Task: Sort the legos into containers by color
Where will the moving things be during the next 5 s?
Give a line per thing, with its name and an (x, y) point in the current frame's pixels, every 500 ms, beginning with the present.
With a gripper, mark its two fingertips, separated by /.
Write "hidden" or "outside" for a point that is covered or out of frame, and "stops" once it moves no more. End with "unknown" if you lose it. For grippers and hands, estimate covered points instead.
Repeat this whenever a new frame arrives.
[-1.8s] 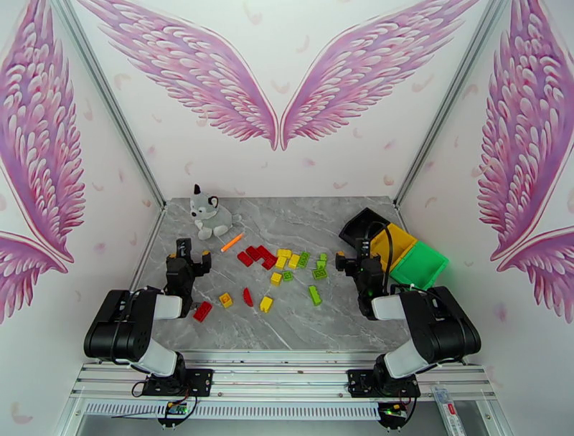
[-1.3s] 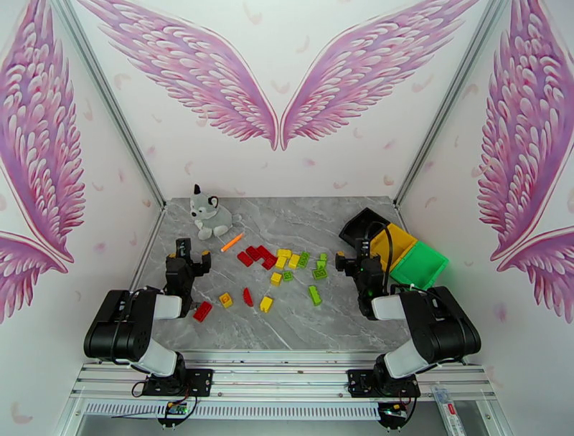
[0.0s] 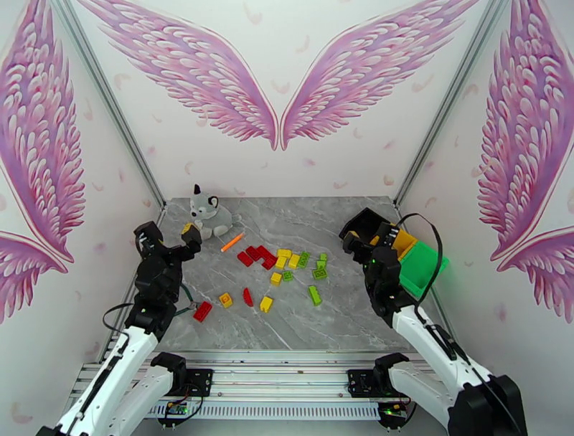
black bin: (363, 231) (363, 231) (363, 231) (363, 231) (363, 231) (363, 231) (363, 231) (359, 231) (316, 219) (298, 218) (293, 222)
yellow bin: (390, 248) (390, 248) (390, 248) (390, 248) (390, 248) (390, 248) (390, 248) (387, 248) (343, 231) (324, 228) (321, 229)
green bin: (419, 266) (419, 266) (419, 266) (419, 266) (419, 266) (419, 266) (419, 266) (417, 265) (373, 244) (354, 238) (350, 238)
left gripper: (146, 234)/(188, 226) (170, 241)/(200, 232) (201, 248)/(229, 247) (235, 253)/(261, 259) (253, 256)/(278, 264) (254, 256)/(278, 264) (254, 256)/(278, 264) (251, 255)/(275, 261) (217, 246)/(248, 246) (196, 243)/(228, 242) (191, 240)/(221, 237)
right gripper: (351, 233)/(378, 239) (349, 234)/(376, 239) (342, 242)/(368, 247) (341, 247)/(365, 251) (346, 249)/(368, 252) (358, 242)/(377, 245) (364, 240)/(376, 244) (364, 240)/(370, 244) (323, 228)/(329, 231) (304, 226)/(310, 229) (300, 229)/(307, 232)

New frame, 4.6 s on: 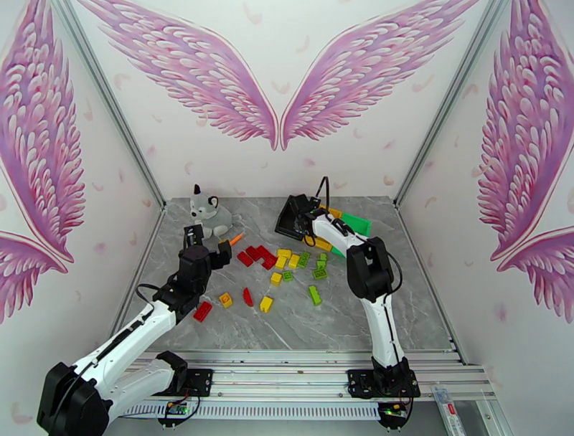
grey plush toy: (210, 214) (210, 214) (210, 214) (208, 200) (208, 195) (207, 195) (207, 194) (207, 194) (204, 194) (201, 199) (200, 203)
left gripper: (193, 243)/(224, 241) (190, 240)/(220, 236) (207, 208)/(238, 208) (217, 198)/(243, 202) (222, 196)/(247, 202) (222, 196)/(248, 203) (224, 196)/(249, 203) (225, 196)/(250, 203) (224, 196)/(250, 200) (235, 210)/(263, 212) (244, 226)/(273, 229)
right gripper: (301, 226)/(308, 229) (300, 230)/(307, 232) (299, 225)/(318, 230) (298, 227)/(320, 231) (296, 226)/(318, 230) (296, 228)/(318, 233) (296, 232)/(318, 236) (295, 236)/(318, 241) (290, 258)/(312, 262) (302, 285)/(321, 287) (317, 283)/(332, 283)

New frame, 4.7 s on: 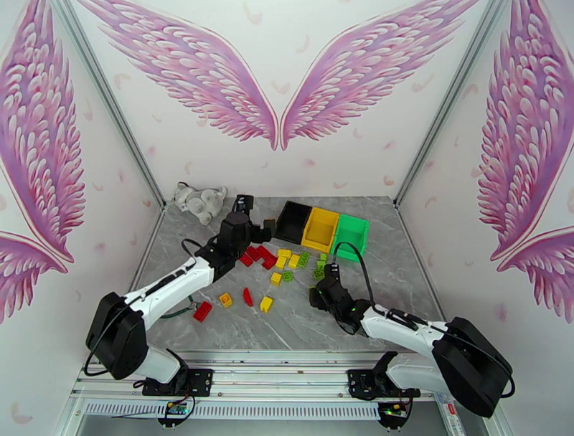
long green lego brick: (315, 295) hidden hidden hidden hidden (346, 233) stops
left gripper: (243, 219)/(271, 221) (245, 231)/(274, 234) (248, 243)/(277, 248) (254, 253)/(283, 260) (255, 254)/(281, 261) (239, 254)/(267, 257) (232, 253)/(259, 254) (231, 252)/(258, 253) (231, 252)/(258, 253) (242, 256)/(268, 260) (266, 263)/(291, 277)
right gripper: (312, 297)/(328, 297) (321, 273)/(334, 274) (329, 249)/(340, 251) (338, 231)/(347, 233) (334, 233)/(352, 236) (305, 254)/(324, 254) (285, 280)/(300, 273) (283, 284)/(296, 276) (282, 282)/(293, 275) (296, 272)/(305, 268) (328, 252)/(338, 251)

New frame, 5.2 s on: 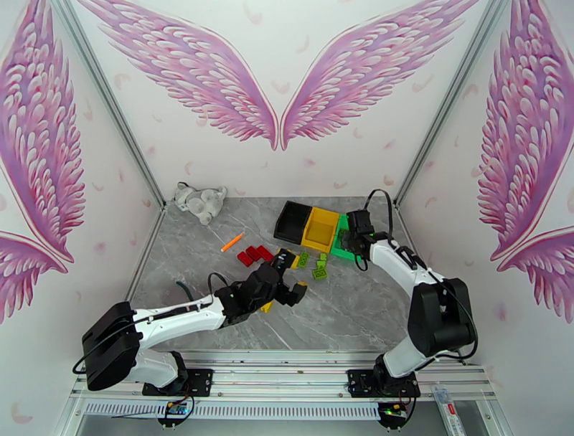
left gripper: (278, 266)/(303, 284) (275, 264)/(305, 285) (270, 262)/(299, 280) (265, 261)/(289, 271) (262, 259)/(287, 268) (258, 256)/(285, 265) (260, 255)/(286, 265) (270, 260)/(294, 275) (277, 264)/(303, 284) (275, 262)/(300, 281) (268, 259)/(292, 273)
right gripper: (343, 242)/(354, 243) (324, 247)/(340, 249) (310, 260)/(330, 262) (308, 273)/(327, 274) (309, 275)/(327, 274) (310, 274)/(325, 273) (310, 270)/(325, 270) (324, 259)/(338, 260) (339, 238)/(354, 241) (335, 237)/(351, 240) (321, 250)/(339, 253)

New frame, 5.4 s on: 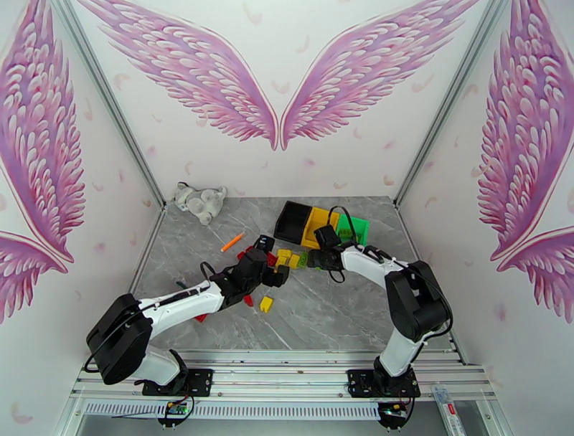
small green lego brick: (321, 265) hidden hidden hidden hidden hidden (350, 231) stops
left gripper: (262, 256)/(286, 266) (262, 256)/(287, 268) (263, 256)/(288, 268) (277, 263)/(302, 282) (289, 270)/(315, 297) (280, 264)/(311, 291) (263, 257)/(296, 275) (261, 257)/(290, 271) (261, 257)/(290, 271) (261, 256)/(292, 272) (270, 260)/(302, 282)
right gripper: (310, 261)/(329, 263) (312, 264)/(328, 265) (315, 264)/(326, 265) (323, 255)/(334, 256) (338, 238)/(350, 240) (338, 232)/(355, 236) (318, 241)/(337, 245) (312, 252)/(330, 255) (315, 255)/(328, 257) (316, 254)/(327, 255) (329, 245)/(340, 247)

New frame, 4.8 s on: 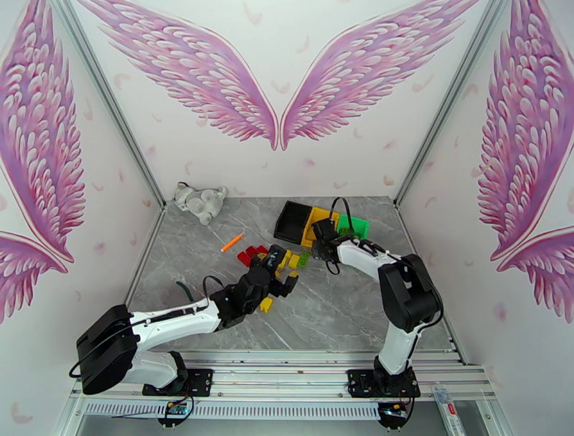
left gripper: (261, 256)/(294, 274) (284, 267)/(313, 295) (266, 260)/(301, 284) (254, 259)/(291, 279) (253, 259)/(290, 279) (255, 260)/(291, 281) (257, 261)/(291, 283) (257, 261)/(291, 283) (257, 261)/(291, 283) (257, 261)/(291, 283) (272, 264)/(304, 290)
right gripper: (317, 252)/(327, 254) (348, 233)/(358, 236) (343, 226)/(361, 231) (315, 240)/(334, 247) (297, 256)/(314, 262) (296, 256)/(312, 263) (297, 255)/(311, 262) (300, 259)/(313, 265) (301, 261)/(312, 266) (303, 265)/(313, 268) (333, 239)/(343, 243)

